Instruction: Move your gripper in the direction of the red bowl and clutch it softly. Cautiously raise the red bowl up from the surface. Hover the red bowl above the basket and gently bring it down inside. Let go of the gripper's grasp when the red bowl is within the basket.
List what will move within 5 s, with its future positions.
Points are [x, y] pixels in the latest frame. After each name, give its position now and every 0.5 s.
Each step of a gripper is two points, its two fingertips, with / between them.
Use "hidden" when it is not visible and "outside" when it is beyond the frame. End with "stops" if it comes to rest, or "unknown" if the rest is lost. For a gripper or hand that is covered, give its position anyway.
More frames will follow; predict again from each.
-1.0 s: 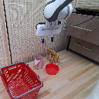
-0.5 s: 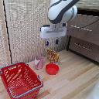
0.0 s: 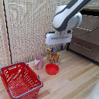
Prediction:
red bowl: [52, 69] [52, 69] [52, 69] [52, 69] [53, 69] [56, 67] [59, 61] [58, 52] [50, 50] [38, 52] [26, 57]
gripper: [62, 49]/[53, 50] [63, 57]/[55, 59] [64, 65]/[56, 66] [65, 69]/[56, 71] [62, 70]/[59, 70] [63, 65]/[63, 65] [66, 58]/[66, 58] [65, 48]/[65, 48] [58, 46]/[57, 46] [47, 49]/[47, 49] [35, 54]/[35, 54]

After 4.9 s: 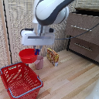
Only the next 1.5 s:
red bowl: [28, 56] [16, 64] [19, 76] [20, 84]
gripper: [37, 53]/[37, 53] [26, 60]/[25, 60] [23, 71]/[23, 71] unknown

